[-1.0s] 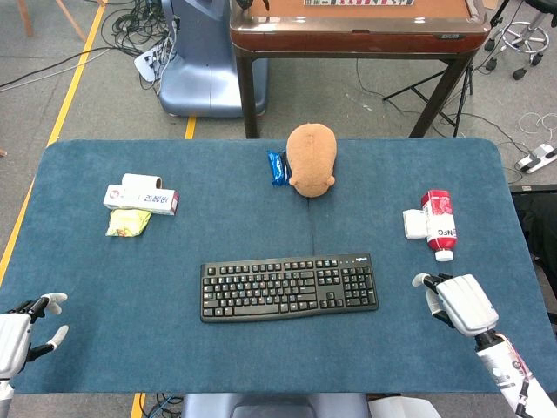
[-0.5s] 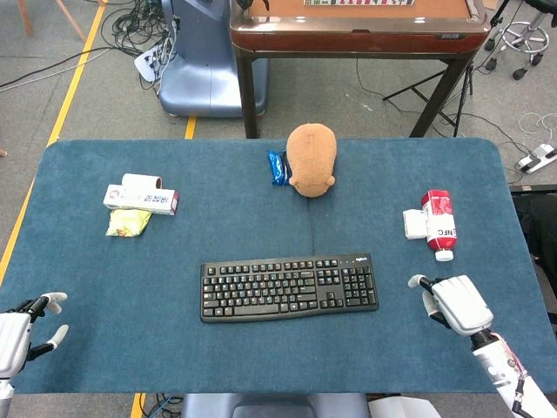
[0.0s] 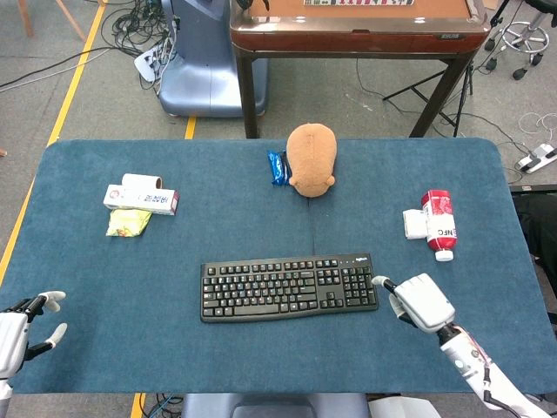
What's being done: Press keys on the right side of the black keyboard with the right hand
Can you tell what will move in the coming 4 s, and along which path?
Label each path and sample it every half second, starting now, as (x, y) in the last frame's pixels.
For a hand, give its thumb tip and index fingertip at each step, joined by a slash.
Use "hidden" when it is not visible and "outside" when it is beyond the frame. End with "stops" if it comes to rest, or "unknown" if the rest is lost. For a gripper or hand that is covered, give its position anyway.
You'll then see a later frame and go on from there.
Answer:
right robot hand: (393, 296)/(374, 282) (356, 300)/(339, 288) (344, 302)/(327, 293) (340, 304)/(324, 295) (343, 304)/(328, 295) (345, 305)/(330, 296) (345, 304)/(329, 295) (363, 302)/(343, 287) (415, 302)/(399, 285)

